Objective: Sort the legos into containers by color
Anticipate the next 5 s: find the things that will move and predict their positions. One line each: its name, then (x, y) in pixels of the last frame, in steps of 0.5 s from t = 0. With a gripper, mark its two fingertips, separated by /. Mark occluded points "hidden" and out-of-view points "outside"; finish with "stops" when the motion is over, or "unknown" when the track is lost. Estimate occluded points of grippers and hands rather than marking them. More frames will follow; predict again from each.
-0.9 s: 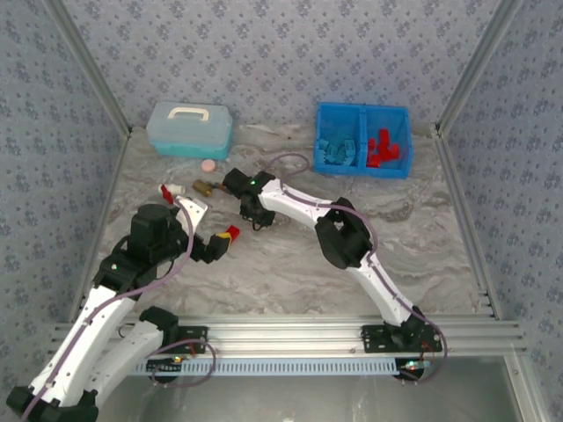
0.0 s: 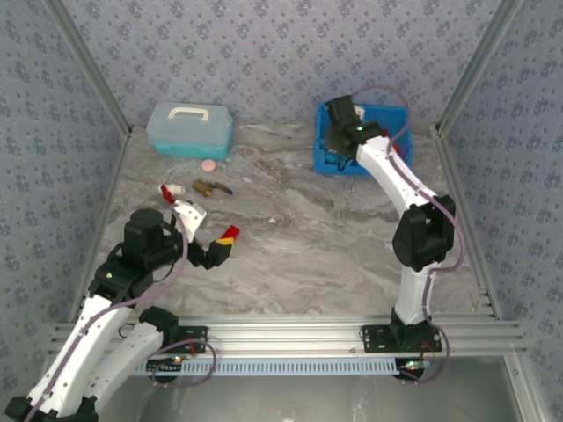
robot's left gripper: (207, 218)/(232, 239) (207, 218)/(232, 239) (207, 218)/(232, 239) (194, 214)/(223, 232) (170, 215)/(205, 228) (165, 220)/(199, 232) (163, 220)/(198, 232) (162, 220)/(197, 232) (165, 219)/(200, 232) (191, 218)/(220, 238) (195, 217)/(223, 238)
robot's right gripper: (334, 141)/(344, 144) (387, 138)/(396, 142) (381, 132)/(394, 140) (348, 148)/(362, 154) (260, 213)/(279, 218) (221, 226)/(246, 234) (222, 236)/(242, 242) (228, 237)/(239, 239) (242, 216)/(253, 218) (316, 161)/(329, 164) (376, 141)/(388, 147)

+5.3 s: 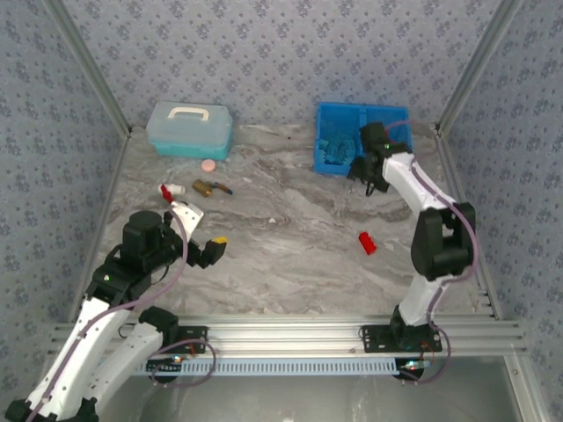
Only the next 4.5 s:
red lego brick: (367, 243) (367, 243) (368, 244) hidden hidden hidden (379, 134) stops
robot's left gripper: (197, 217)/(224, 238) (198, 218)/(225, 238) (198, 218)/(225, 238) (198, 218)/(225, 238) (198, 218)/(225, 238) (196, 217)/(224, 237) (194, 216)/(223, 236) (191, 212)/(222, 223) (158, 215)/(193, 213) (144, 215)/(176, 209)
robot's right gripper: (357, 175)/(377, 183) (356, 236)/(386, 244) (361, 241)/(376, 245) (362, 240)/(369, 242) (378, 163)/(385, 165) (383, 132)/(390, 134) (379, 121)/(386, 126) (372, 118)/(386, 127) (375, 166)/(404, 176) (385, 206)/(415, 212)

